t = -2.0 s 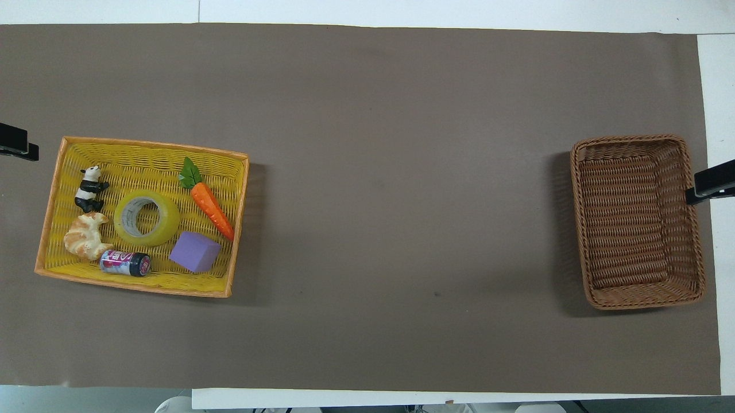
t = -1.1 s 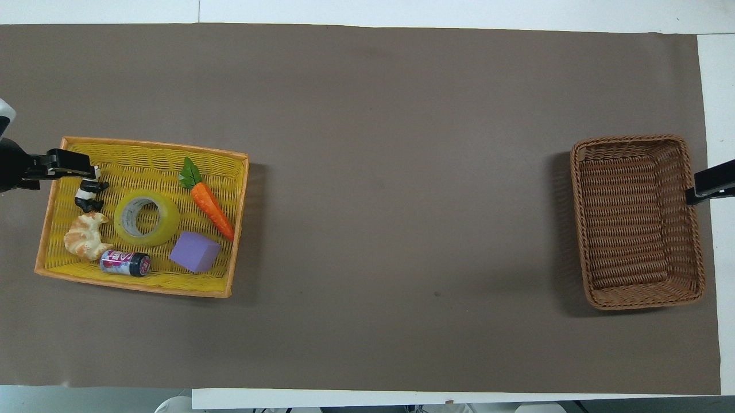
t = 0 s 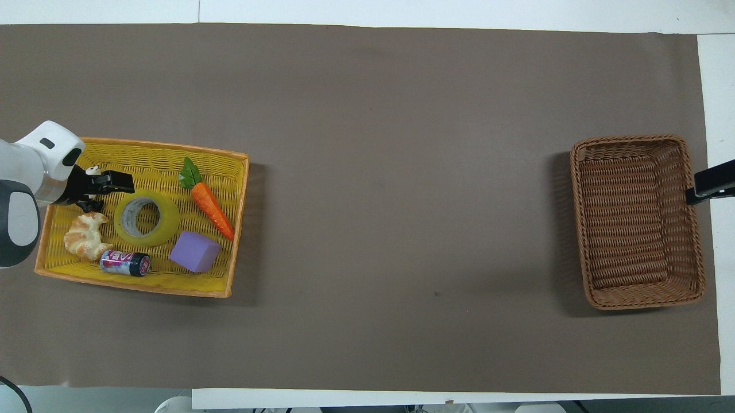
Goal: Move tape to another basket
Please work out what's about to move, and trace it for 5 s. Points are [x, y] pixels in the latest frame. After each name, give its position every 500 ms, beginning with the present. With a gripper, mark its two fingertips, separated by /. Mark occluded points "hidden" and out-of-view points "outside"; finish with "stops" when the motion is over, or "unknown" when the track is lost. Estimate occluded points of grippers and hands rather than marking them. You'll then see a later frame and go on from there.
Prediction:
yellow tape roll: [147, 218] [147, 218] [147, 218] [147, 218] [152, 222] [149, 194] [206, 147] [268, 136] [314, 134] stops
robot's left gripper: [132, 186]/[90, 195] [140, 199]/[99, 205] [145, 215]/[105, 221] [150, 223]/[114, 227] [142, 225]/[132, 226] [130, 191]/[120, 192] [184, 141]/[174, 143] [259, 145]/[250, 148] [302, 142]/[293, 145] stops
robot's right gripper: outside/[691, 198] outside/[691, 198] outside/[691, 198] outside/[691, 198] outside/[691, 198] outside/[691, 198] outside/[691, 201] [731, 204]/[681, 198] [619, 178]/[601, 165] [516, 141]/[497, 132] [421, 141]/[394, 133]

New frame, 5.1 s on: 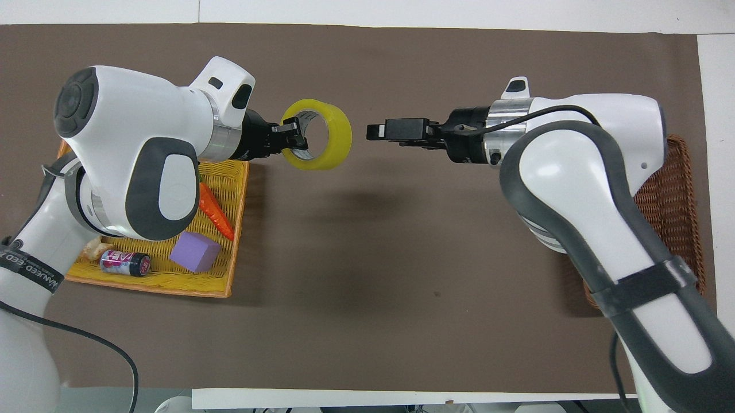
yellow tape roll: [316, 134] [316, 134] [316, 134] [315, 135] [315, 135] [312, 134] [319, 131] [396, 138] [550, 165] [625, 210] [632, 229]
robot's left gripper: [304, 141]/[295, 145] [303, 141]/[294, 145] [303, 141]/[294, 145] [303, 143]/[294, 146] [303, 142]/[294, 146] [302, 141]/[293, 145] [296, 123]/[258, 139] [146, 108]/[98, 126] [60, 138]/[5, 144] [55, 140]/outside [48, 149]/outside
robot's right gripper: [403, 139]/[373, 133] [378, 121]/[346, 115] [356, 129]/[322, 126] [350, 134]/[315, 131] [343, 134]/[318, 132] [340, 133]/[321, 131] [338, 133]/[319, 130] [400, 121]/[387, 117] [565, 161]/[561, 159] [669, 215]/[666, 214] [643, 223]/[638, 221]

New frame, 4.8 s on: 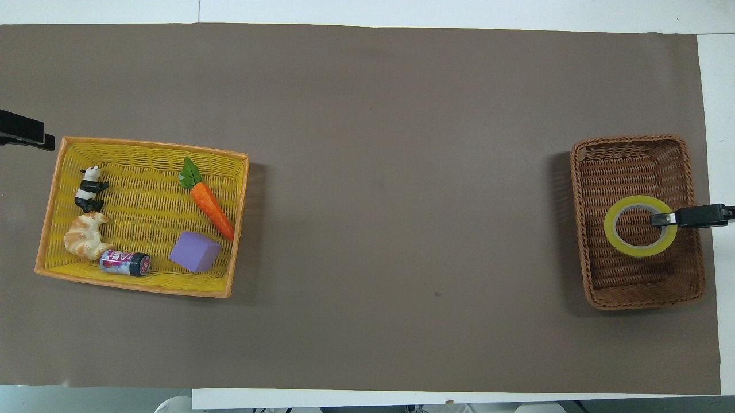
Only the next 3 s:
yellow tape roll: [641, 226] [623, 232] stops
robot's left gripper: [51, 144]/outside [46, 152]/outside [43, 154]/outside [42, 154]/outside [42, 154]/outside [42, 154]/outside outside
robot's right gripper: [654, 222]/[650, 220] [637, 226]/[631, 225] [644, 224]/[631, 225] [678, 206]/[656, 215] [733, 182]/[688, 195] outside/[707, 205] outside/[707, 193]

